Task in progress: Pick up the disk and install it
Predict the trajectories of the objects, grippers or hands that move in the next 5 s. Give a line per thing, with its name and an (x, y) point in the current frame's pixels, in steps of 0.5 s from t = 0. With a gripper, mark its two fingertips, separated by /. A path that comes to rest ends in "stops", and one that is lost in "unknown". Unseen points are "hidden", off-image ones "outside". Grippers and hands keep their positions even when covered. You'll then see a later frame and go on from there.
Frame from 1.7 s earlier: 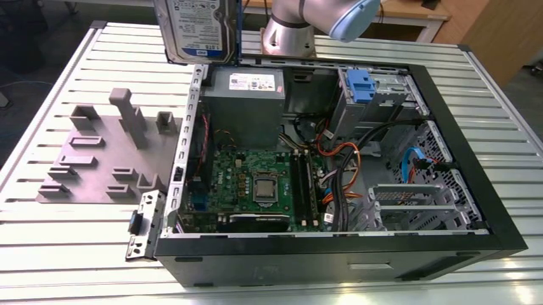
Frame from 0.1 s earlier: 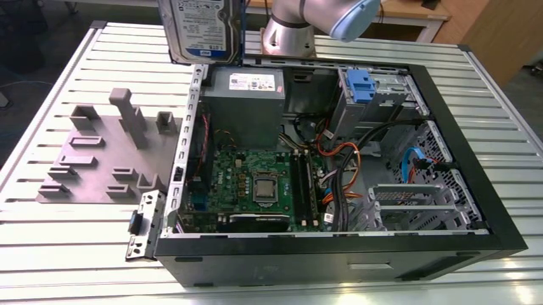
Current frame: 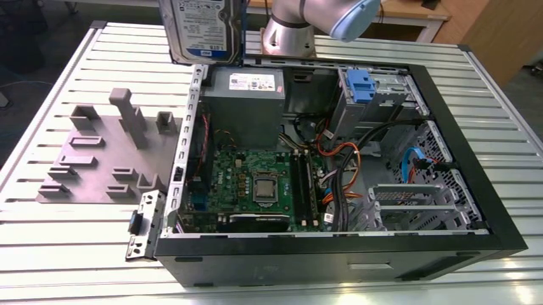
hard disk in blue caddy: (204, 19) (204, 25) (215, 30) (232, 33) (243, 37) (253, 42) (263, 46) (273, 51) (281, 53) (289, 54) (294, 55)
gripper: outside outside/(172, 2) outside/(182, 10) (205, 1)/(202, 13) (214, 6)/(211, 18) (213, 16)/(210, 29) (225, 22)/(223, 35) (244, 25)/(243, 38) (262, 27)/(261, 41) (267, 29)/(267, 42) (267, 29)/(267, 42)

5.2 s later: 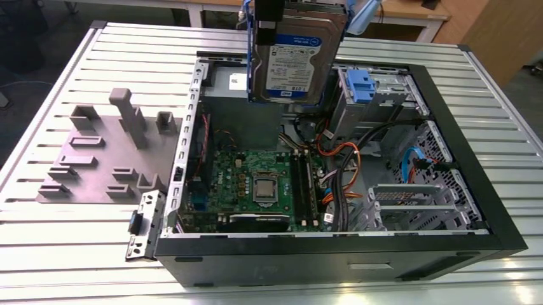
hard disk in blue caddy: (294, 55) (294, 56) (294, 59) (295, 64) (295, 65) (296, 66) (296, 67) (296, 70) (297, 74) (297, 78) (297, 80)
gripper: (267, 29)/(267, 42) (267, 29)/(267, 42) (268, 31)/(267, 45) (268, 36)/(268, 50) (268, 39)/(268, 53) (268, 39)/(268, 54) (268, 39)/(268, 54) (268, 39)/(268, 54) (268, 43)/(268, 58) (269, 49)/(268, 64) (269, 53)/(269, 69)

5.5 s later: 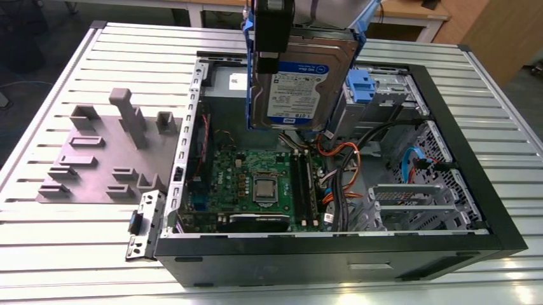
hard disk in blue caddy: (298, 82) (298, 84) (299, 85) (301, 91) (305, 95) (310, 96) (314, 100) (317, 104) (321, 109) (329, 114) (336, 118)
gripper: (269, 53)/(269, 69) (269, 53)/(269, 70) (269, 55)/(269, 71) (269, 62)/(269, 79) (275, 66)/(275, 84) (280, 67)/(280, 85) (280, 71)/(281, 89) (281, 76)/(282, 95) (290, 78)/(291, 97) (304, 79)/(306, 97) (307, 85)/(309, 105)

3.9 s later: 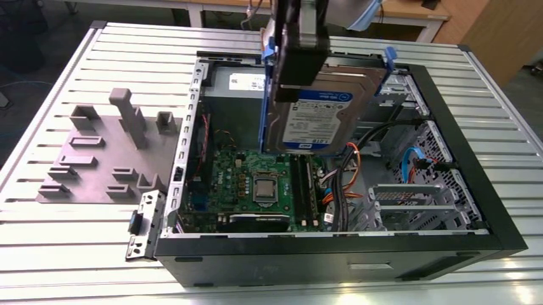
hard disk in blue caddy: (320, 108) (327, 113) (334, 117) (342, 122) (348, 127) (354, 130) (360, 133) (365, 135) (370, 137) (379, 137) (389, 139)
gripper: (287, 78)/(287, 97) (302, 78)/(304, 97) (307, 83)/(309, 103) (309, 93)/(311, 114) (314, 96)/(316, 117) (325, 98)/(328, 119) (327, 102)/(330, 124) (329, 106)/(333, 128) (336, 109)/(340, 130) (341, 109)/(346, 130) (357, 110)/(362, 131)

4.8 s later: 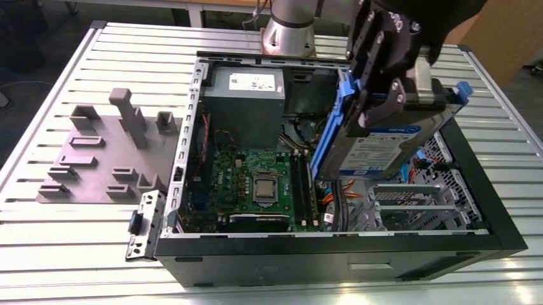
hard disk in blue caddy: (384, 137) (395, 141) (405, 144) (416, 148) (426, 151) (436, 153) (445, 154) (455, 156) (462, 157) (459, 159) (456, 161)
gripper: (351, 109)/(356, 130) (360, 113)/(365, 134) (363, 122)/(369, 144) (375, 126)/(381, 148) (392, 128)/(400, 150) (410, 129)/(418, 151) (423, 130)/(432, 152) (432, 131)/(442, 153) (434, 134)/(443, 156) (432, 137)/(441, 159) (430, 139)/(440, 161)

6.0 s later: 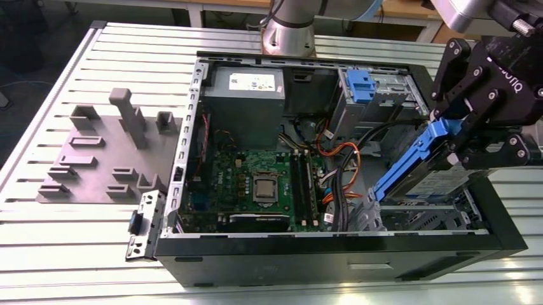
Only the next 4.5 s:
hard disk in blue caddy: (453, 164) (453, 164) (450, 166) (436, 178) (422, 190) (407, 202) (399, 209) stops
gripper: (428, 142)/(437, 164) (428, 143)/(437, 164) (428, 143)/(437, 164) (427, 140)/(438, 167) (424, 145)/(435, 172) (421, 154)/(429, 174) (420, 167)/(422, 173) (418, 174)/(418, 175) (420, 173)/(421, 173) (416, 176)/(416, 177)

